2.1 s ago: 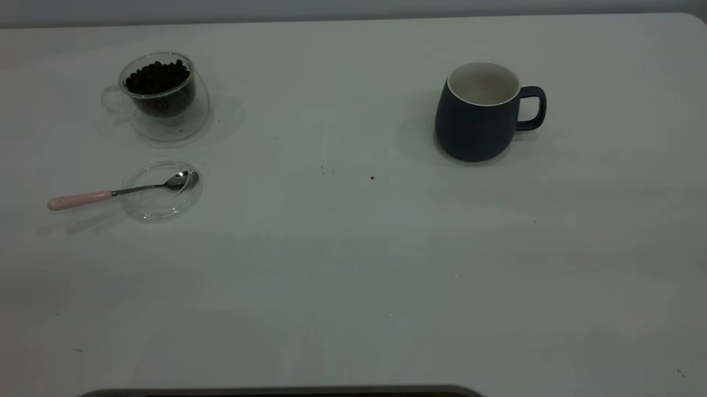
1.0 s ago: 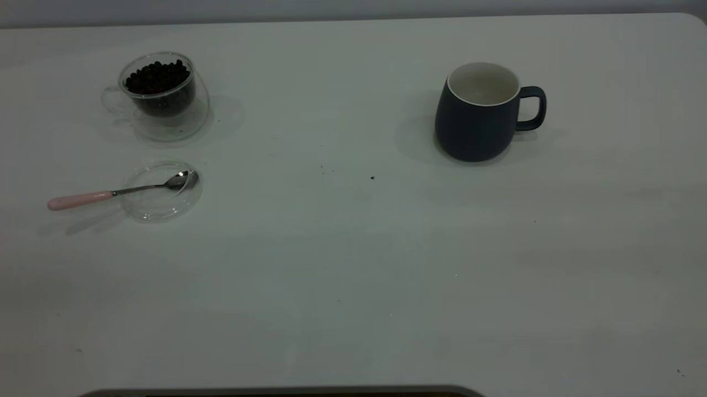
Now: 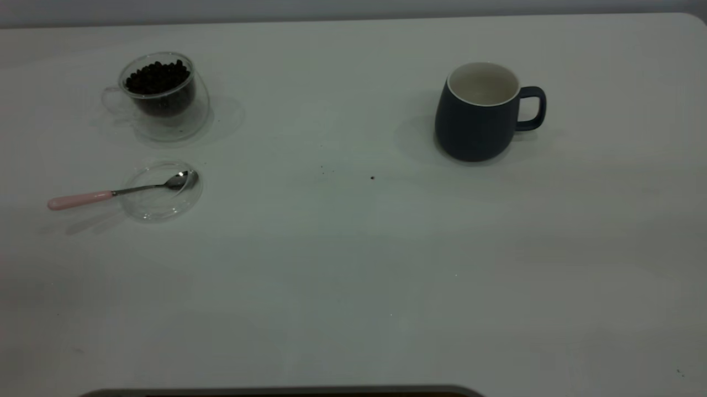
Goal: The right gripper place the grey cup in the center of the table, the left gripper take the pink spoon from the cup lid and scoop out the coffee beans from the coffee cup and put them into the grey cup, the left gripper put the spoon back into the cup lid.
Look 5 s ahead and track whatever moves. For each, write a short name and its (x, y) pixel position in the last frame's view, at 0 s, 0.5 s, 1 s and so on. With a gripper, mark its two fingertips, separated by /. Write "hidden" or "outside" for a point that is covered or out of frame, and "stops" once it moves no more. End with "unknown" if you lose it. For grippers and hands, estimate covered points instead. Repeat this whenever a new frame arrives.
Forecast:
dark grey mug: (484, 112) (484, 112) (484, 112) (484, 112) (473, 112) (440, 111) (388, 117) (368, 119) stops
robot's right gripper: outside outside (667, 16)/outside (610, 78)/(617, 44) (567, 115)/(561, 80) (500, 127)/(495, 92) (423, 126)/(418, 91) (407, 127)/(402, 91) (430, 107)/(434, 75) outside outside

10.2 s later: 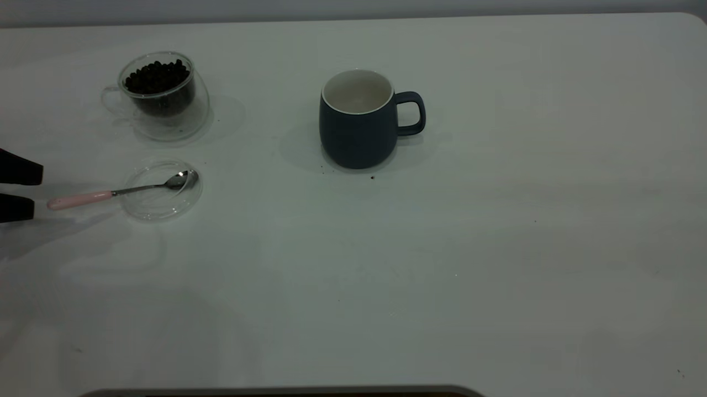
pink-handled spoon: (122, 192) (122, 192) (122, 192) (122, 192) (122, 192) (120, 186) (118, 178) (97, 129) (76, 81) (63, 46) (79, 64)
clear glass lid: (161, 191) (161, 191) (161, 191) (161, 191) (161, 191) (163, 190) (166, 189) (169, 187) (172, 186) stops
robot's left gripper: (24, 212)/(33, 178) (43, 225)/(54, 192) (54, 239)/(66, 206) (62, 227)/(70, 194) (63, 220)/(68, 197) (65, 202)/(66, 194) (62, 194)/(63, 186) (49, 181)/(50, 172) (22, 111)/(22, 103) outside (24, 63)/(26, 57)

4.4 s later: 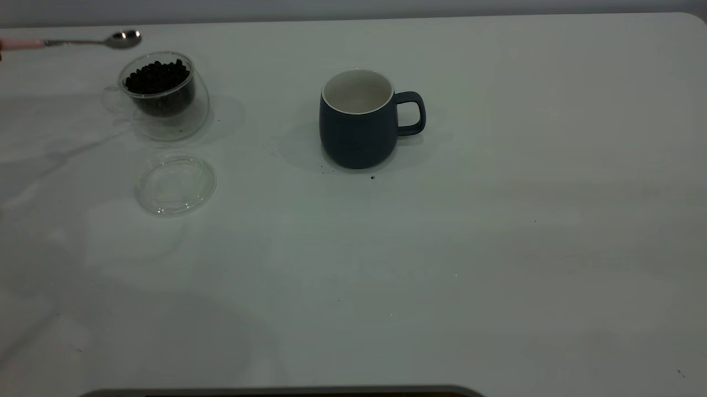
pink-handled spoon: (60, 42) (75, 61) (91, 79) (97, 86) (99, 89) (100, 89) (101, 82) (104, 73) (108, 65) (156, 62) (227, 61)
spoonful of coffee beans: (164, 85) (164, 85) (164, 85) (164, 85) (164, 85) (164, 83) (166, 77) (170, 68) (173, 59) (220, 57) (292, 60)
robot's left gripper: outside (24, 60)/(26, 54) (39, 85)/(40, 79) (43, 91)/(45, 84) (44, 91)/(45, 83) (46, 95)/(47, 86) (45, 84)/(45, 76) (46, 77)/(46, 68) (47, 71)/(46, 62) (98, 69)/(98, 60) (183, 60)/(183, 51)

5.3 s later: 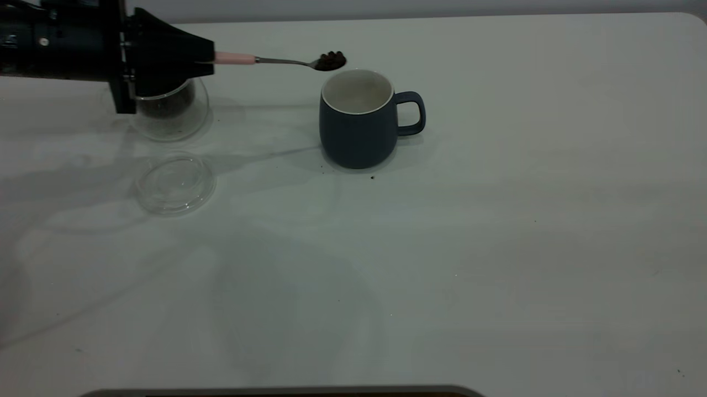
pink-handled spoon: (265, 61) (290, 76) (303, 86) (311, 59) hidden hidden hidden (75, 138) (115, 181) (123, 183) (129, 187)
spoonful of coffee beans: (330, 61) (350, 80) (360, 96) hidden hidden hidden hidden hidden hidden hidden hidden
robot's left gripper: (216, 63)/(216, 54) (238, 72)/(240, 65) (261, 82)/(265, 78) (265, 54)/(268, 53) (253, 22)/(255, 21) outside outside outside/(1, 117) (53, 191)/(56, 183) (64, 198)/(66, 191) (59, 211)/(67, 189)

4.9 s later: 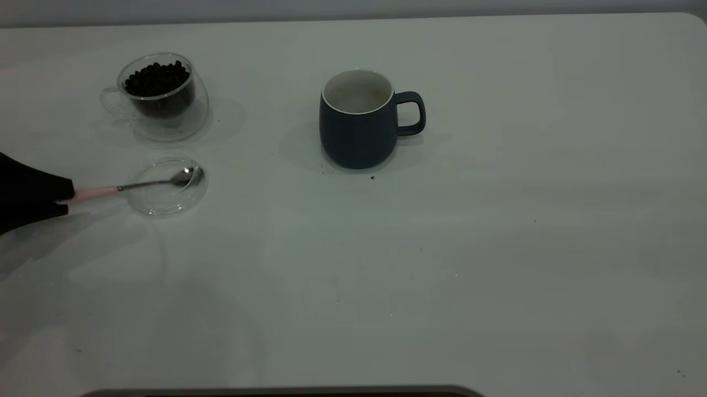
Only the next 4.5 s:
robot's left gripper: (60, 208)/(66, 192) (54, 199)/(63, 171) outside outside outside outside outside outside outside outside

